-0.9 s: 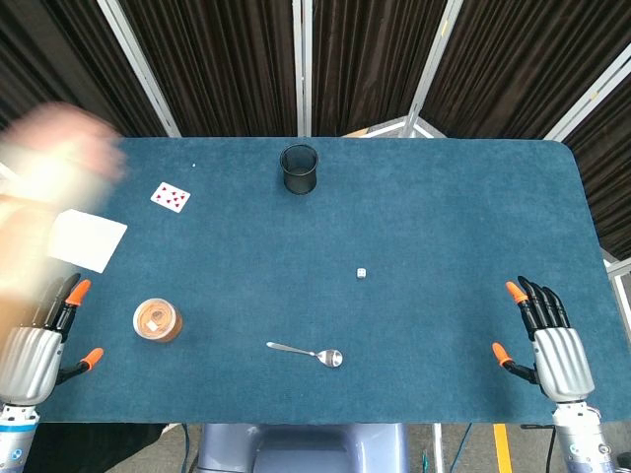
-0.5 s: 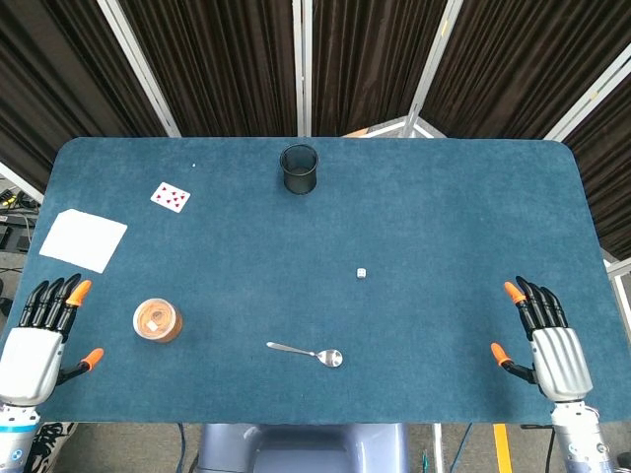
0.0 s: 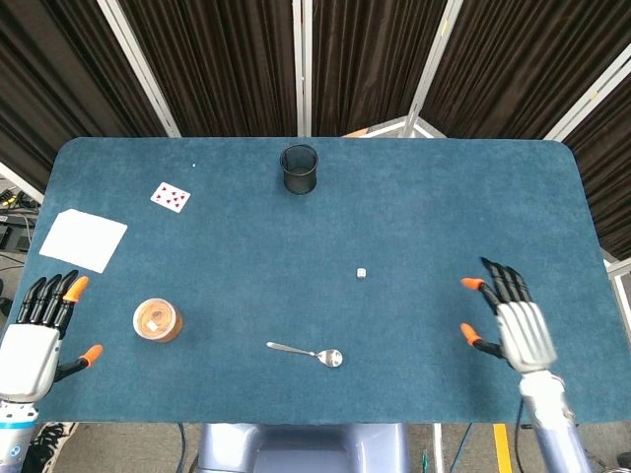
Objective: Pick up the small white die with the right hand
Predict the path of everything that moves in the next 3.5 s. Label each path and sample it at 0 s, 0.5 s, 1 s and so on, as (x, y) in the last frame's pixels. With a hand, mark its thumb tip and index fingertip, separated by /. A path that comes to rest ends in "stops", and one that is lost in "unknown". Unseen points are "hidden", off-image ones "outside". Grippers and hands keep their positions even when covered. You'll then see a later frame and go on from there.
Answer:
small white die: (361, 273) (361, 273) (361, 273) (361, 273) (360, 272) (359, 272) (357, 265) (357, 250)
right robot hand: (462, 325)/(463, 281) (393, 305)/(390, 266) (375, 293)/(374, 264) (364, 287)/(364, 266) (360, 281)/(359, 266) (359, 277)/(358, 266) (357, 270)/(357, 260) (358, 256)/(357, 244)

